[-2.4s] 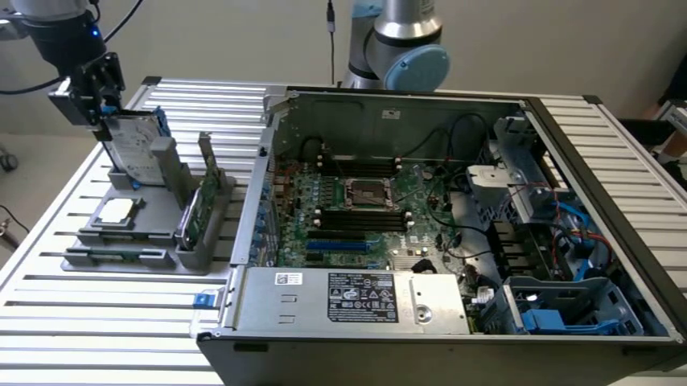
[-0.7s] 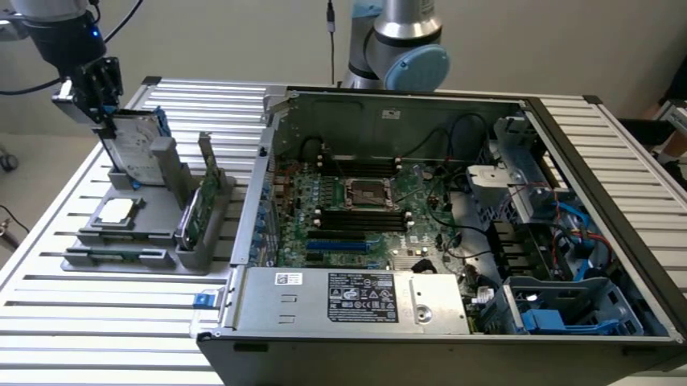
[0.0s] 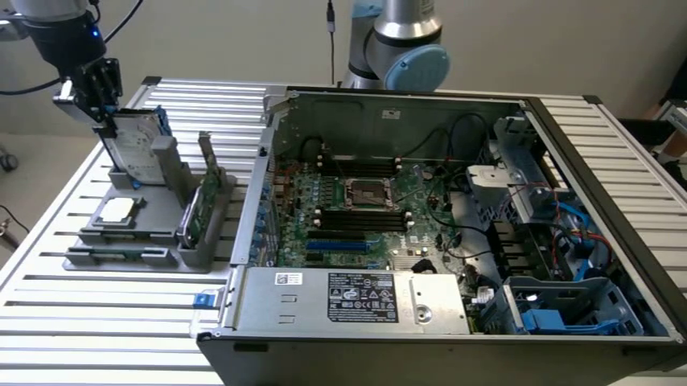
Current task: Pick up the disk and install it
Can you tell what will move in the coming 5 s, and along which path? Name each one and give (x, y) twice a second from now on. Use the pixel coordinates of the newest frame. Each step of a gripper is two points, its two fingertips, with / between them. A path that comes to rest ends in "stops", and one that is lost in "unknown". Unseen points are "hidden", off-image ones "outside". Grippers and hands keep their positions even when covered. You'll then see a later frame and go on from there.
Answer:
hard disk in blue caddy: (138, 147) (138, 147) (138, 147) (138, 146) (137, 141) (132, 131) (127, 119) (123, 107) (120, 94) (119, 80) (123, 68)
gripper: (120, 131)/(114, 139) (120, 131)/(114, 139) (120, 131)/(114, 139) (119, 131)/(114, 139) (117, 125)/(111, 133) (111, 114)/(105, 123) (105, 102)/(98, 111) (98, 89)/(91, 98) (91, 75)/(84, 84) (90, 61)/(82, 69) (97, 47)/(90, 55)

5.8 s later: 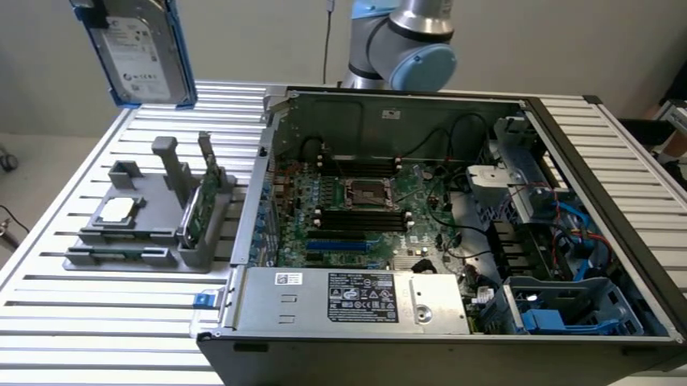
hard disk in blue caddy: (137, 49) (154, 45) (169, 43) (185, 42) (201, 42) (217, 43) (234, 45) (251, 47) (269, 50) (286, 52) (300, 55)
gripper: (113, 27)/(105, 34) (126, 22)/(119, 30) (141, 19)/(134, 27) (157, 16)/(150, 24) (173, 15)/(167, 23) (191, 17)/(185, 25) (208, 21)/(204, 29) (225, 24)/(221, 33) (244, 25)/(240, 34) (263, 27)/(261, 36) (275, 30)/(273, 39)

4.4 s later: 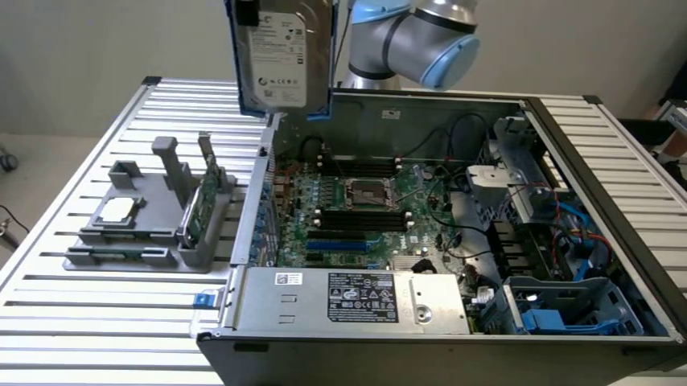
hard disk in blue caddy: (283, 51) (297, 55) (312, 58) (326, 61) (346, 64) (365, 68) (384, 73) (403, 77) (422, 82) (441, 88) (460, 95)
gripper: (259, 27)/(256, 36) (274, 29)/(272, 38) (281, 34)/(280, 44) (301, 38)/(300, 48) (320, 41)/(320, 51) (338, 45)/(339, 56) (356, 51)/(357, 62) (375, 56)/(377, 68) (395, 62)/(398, 74) (414, 68)/(419, 80) (434, 74)/(440, 88)

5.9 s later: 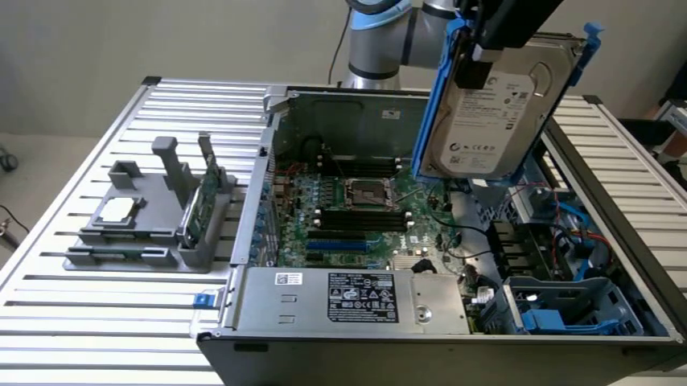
hard disk in blue caddy: (495, 108) (510, 119) (525, 130) (541, 141) (559, 154) (577, 166) (595, 177) (619, 189) (638, 202) (648, 217) (643, 233)
gripper: (464, 89)/(471, 104) (476, 99)/(484, 115) (488, 110)/(498, 127) (503, 121)/(514, 139) (520, 133)/(531, 152) (540, 144)/(553, 164) (562, 153)/(577, 175) (589, 163)/(605, 185) (614, 174)/(631, 197) (623, 190)/(641, 213) (619, 204)/(637, 228)

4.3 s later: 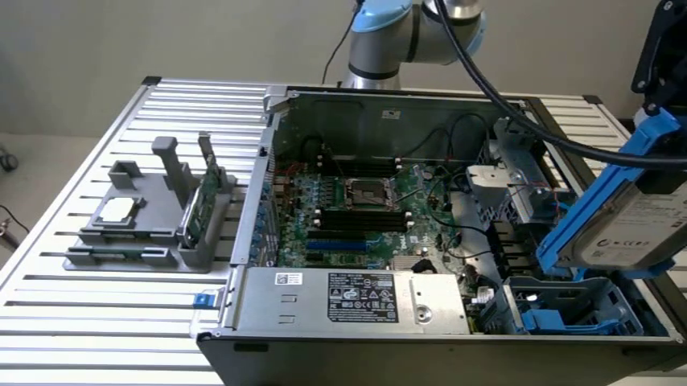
hard disk in blue caddy: (649, 210) (645, 226) (637, 237) (625, 241) (618, 243) (617, 243) (616, 242) (613, 243) (610, 245) (607, 246) (604, 248)
gripper: (623, 183)/(640, 206) (622, 200)/(640, 224) (612, 209)/(629, 233) (602, 214)/(618, 238) (597, 214)/(612, 237) (597, 214)/(611, 237) (597, 214)/(611, 237) (597, 214)/(611, 237) (597, 215)/(611, 238) (589, 215)/(603, 239) (586, 218)/(600, 241)

